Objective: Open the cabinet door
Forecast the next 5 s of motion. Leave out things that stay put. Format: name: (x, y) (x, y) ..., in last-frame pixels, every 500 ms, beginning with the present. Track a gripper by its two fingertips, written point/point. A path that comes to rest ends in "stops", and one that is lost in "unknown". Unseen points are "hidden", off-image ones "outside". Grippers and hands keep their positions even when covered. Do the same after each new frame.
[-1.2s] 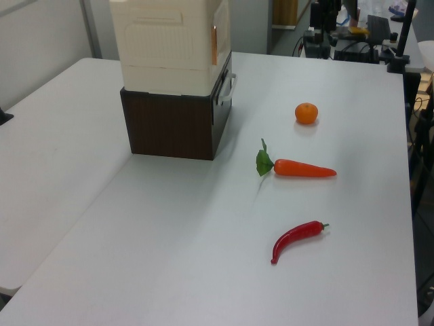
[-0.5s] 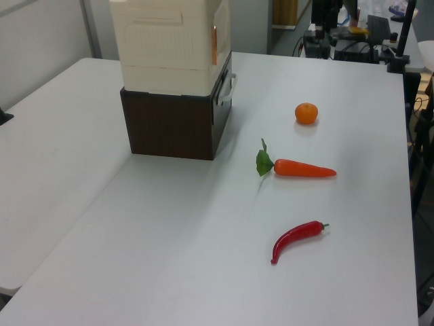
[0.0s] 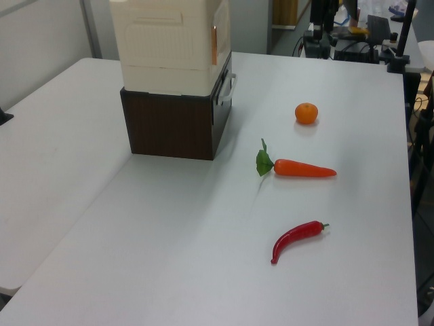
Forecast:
cream cabinet door: (220, 33) (220, 33) (220, 33) (220, 33) (220, 33) (220, 33) (220, 33) (224, 33) (238, 32) (256, 30) (263, 28)
gripper: (329, 32)/(318, 40) (304, 32)/(297, 39) (256, 34)/(246, 41) (230, 45)/(219, 51) (217, 53)/(213, 58) (217, 54)/(215, 56) (217, 54)/(215, 56) (227, 54)/(225, 55) (271, 51)/(268, 56) (326, 39)/(320, 50) (339, 30)/(327, 40)

